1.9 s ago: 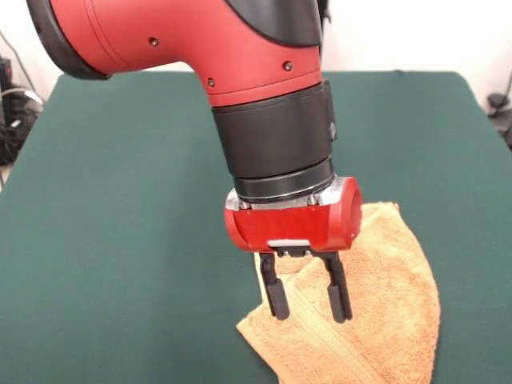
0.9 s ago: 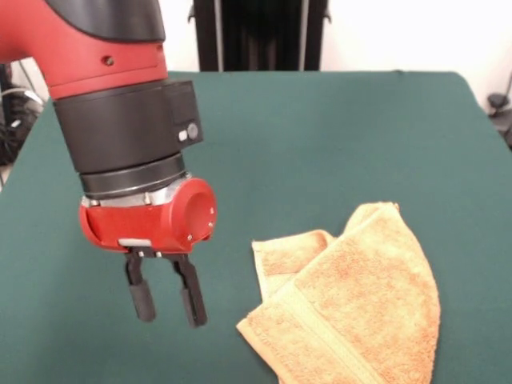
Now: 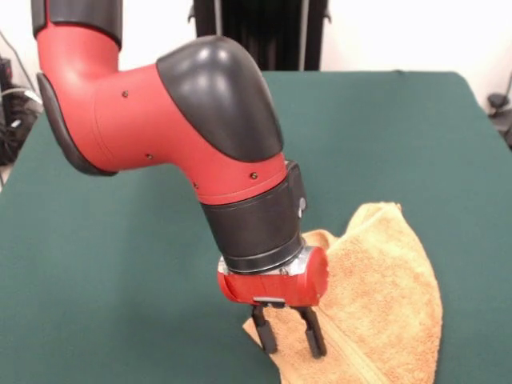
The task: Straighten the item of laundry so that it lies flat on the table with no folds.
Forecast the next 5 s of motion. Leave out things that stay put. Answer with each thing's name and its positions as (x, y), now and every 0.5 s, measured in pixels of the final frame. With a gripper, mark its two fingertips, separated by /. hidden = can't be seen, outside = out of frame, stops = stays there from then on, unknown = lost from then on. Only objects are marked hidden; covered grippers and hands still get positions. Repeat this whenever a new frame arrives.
black two-finger gripper: (271, 351)/(318, 355) (255, 350)/(301, 355) (256, 350)/(302, 355) (256, 352)/(302, 357) (257, 357)/(304, 361) (258, 359)/(306, 363) (259, 360)/(307, 364) (261, 361)/(305, 364) (268, 361)/(294, 363) (273, 361)/(286, 362) (273, 346)/(286, 347)

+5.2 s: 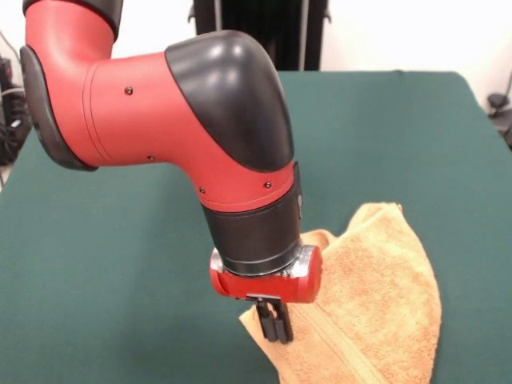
black two-finger gripper: (273, 340)/(286, 342) (255, 344)/(268, 346) (251, 349)/(263, 350) (247, 350)/(266, 353) (232, 350)/(282, 356) (228, 350)/(278, 356) (224, 346)/(274, 354) (224, 346)/(274, 354) (238, 348)/(253, 350) stops

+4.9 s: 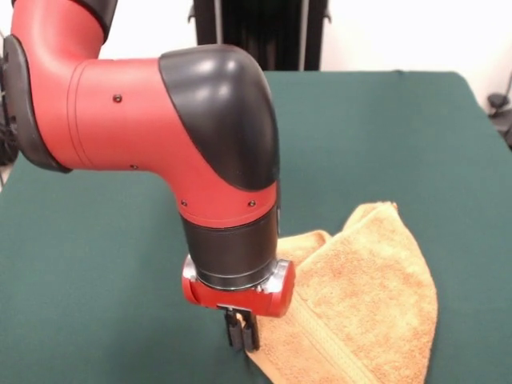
orange towel: (349, 309) (352, 307) (367, 306) (409, 307) (435, 308) stops
black two-finger gripper: (238, 349)/(251, 350) (246, 338)/(258, 340) (304, 328)/(314, 327) (362, 342)/(373, 342) (401, 350)/(412, 350) (282, 326)/(290, 326) (150, 318)/(159, 317) (111, 289)/(123, 287) (164, 282)/(177, 280) (248, 286)/(262, 283) (308, 282)/(322, 279)

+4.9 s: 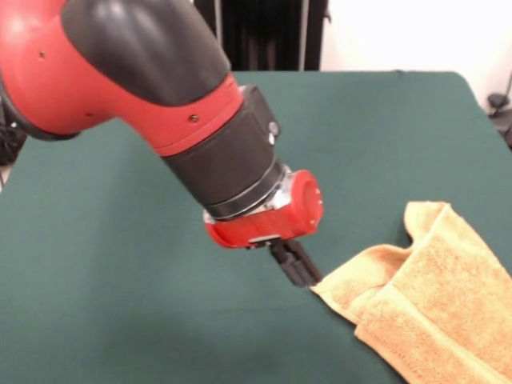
orange towel: (434, 307) (434, 307) (434, 307) (434, 306) (436, 306) (433, 305) (430, 305) (418, 304) (384, 303) (342, 303) (296, 304)
black two-finger gripper: (302, 285)/(316, 282) (333, 272)/(346, 269) (349, 275)/(362, 272) (395, 302)/(409, 300) (414, 316)/(428, 315) (410, 316)/(423, 314) (404, 314)/(417, 313) (387, 315)/(400, 313) (347, 316)/(360, 314) (303, 319)/(316, 316) (258, 323)/(271, 320)

